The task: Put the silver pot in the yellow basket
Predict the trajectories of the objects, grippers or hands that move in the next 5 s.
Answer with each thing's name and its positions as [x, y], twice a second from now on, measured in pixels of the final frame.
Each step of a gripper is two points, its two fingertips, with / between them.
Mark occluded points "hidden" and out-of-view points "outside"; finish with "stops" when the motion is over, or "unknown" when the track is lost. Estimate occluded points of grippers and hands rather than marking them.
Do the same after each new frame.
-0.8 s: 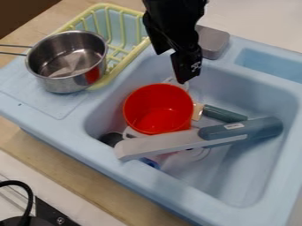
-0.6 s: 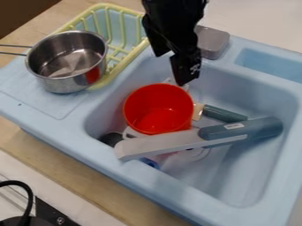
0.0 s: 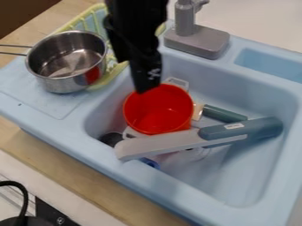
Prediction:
silver pot: [65, 61] [65, 61] [65, 61] [64, 61] [60, 57] [57, 48] [82, 26] [94, 31] [98, 32] [97, 35] [98, 44]
black robot gripper: [141, 92]/[121, 62] [96, 85]/[72, 53] [95, 95]/[72, 65] [93, 101]/[72, 74] [89, 88]/[78, 73] [87, 70]/[82, 65] [113, 43]/[108, 41] [128, 45]/[123, 43] [134, 44]/[128, 42] [135, 45]/[128, 44] [134, 51]/[127, 50]

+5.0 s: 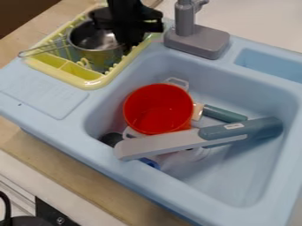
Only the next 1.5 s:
silver pot: [98, 44] [102, 47] [105, 49] [106, 50]
black robot gripper: [134, 51]/[127, 50] [136, 52]/[107, 51] [134, 43]/[98, 39] [133, 53]/[94, 42]

